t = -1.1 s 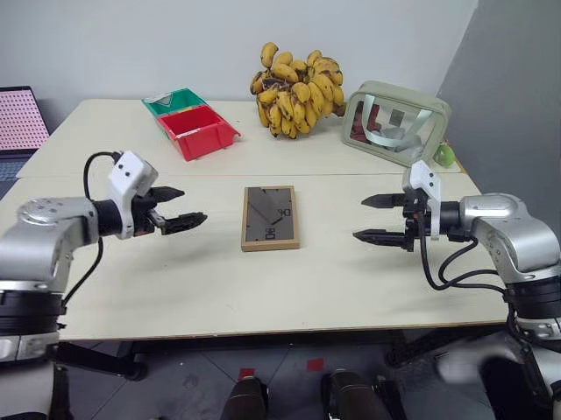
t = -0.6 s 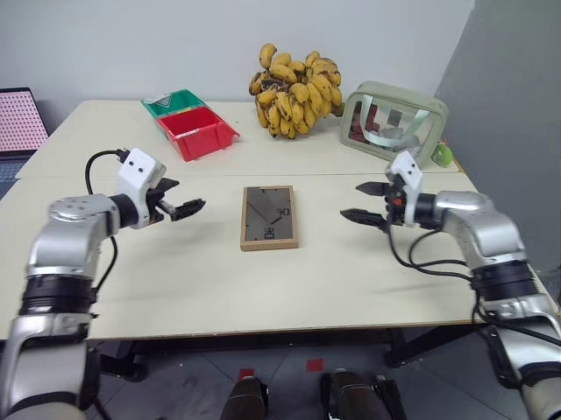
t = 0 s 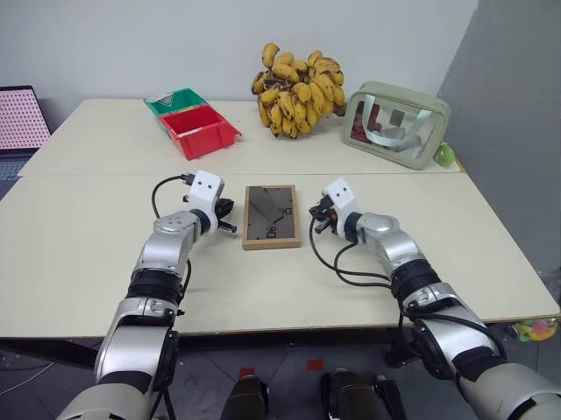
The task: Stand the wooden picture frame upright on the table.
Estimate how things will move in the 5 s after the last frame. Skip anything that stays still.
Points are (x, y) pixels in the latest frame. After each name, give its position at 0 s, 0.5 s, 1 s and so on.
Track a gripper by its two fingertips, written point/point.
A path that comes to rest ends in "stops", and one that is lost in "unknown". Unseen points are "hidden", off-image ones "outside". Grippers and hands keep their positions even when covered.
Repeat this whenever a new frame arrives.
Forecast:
wooden picture frame: (270, 218) (281, 230) (294, 260) (291, 260) (279, 262) (282, 264) (290, 228) (294, 214) (292, 228) (306, 236) (315, 239)
left gripper: (233, 202)/(233, 207) (249, 236)/(248, 240) (248, 270)/(246, 274) (266, 265)/(263, 269) (293, 262)/(287, 270) (281, 285)/(277, 293) (287, 256)/(282, 262) (288, 249)/(284, 255) (286, 261)/(281, 267) (295, 266)/(290, 271) (303, 267)/(297, 271)
right gripper: (309, 209)/(310, 213) (314, 226)/(315, 229) (348, 251)/(349, 254) (335, 246)/(336, 249) (308, 258)/(309, 262) (321, 254)/(322, 256) (333, 206)/(328, 214) (300, 185)/(288, 206) (341, 203)/(328, 234) (344, 202)/(345, 233) (327, 211)/(336, 230)

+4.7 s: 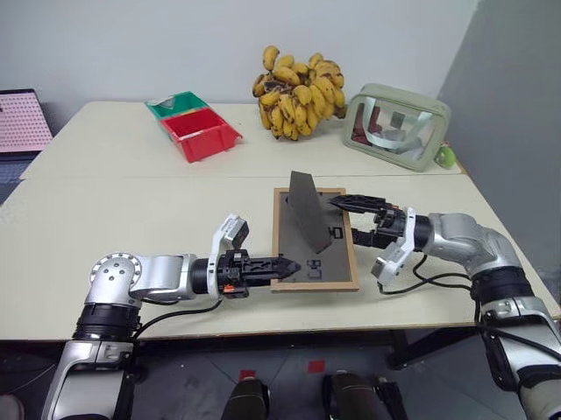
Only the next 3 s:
wooden picture frame: (314, 239) (316, 239) (325, 234) (290, 208) (278, 199) (276, 200) (269, 200)
left gripper: (302, 267)/(296, 271) (304, 267)/(298, 271) (275, 240)/(270, 253) (238, 227)/(259, 243) (222, 223)/(252, 240) (214, 220)/(243, 237) (206, 213)/(233, 232)
right gripper: (328, 201)/(337, 230) (327, 217)/(336, 229) (338, 215)/(347, 230) (304, 212)/(301, 223) (293, 213)/(286, 225) (315, 222)/(307, 243) (345, 234)/(334, 262)

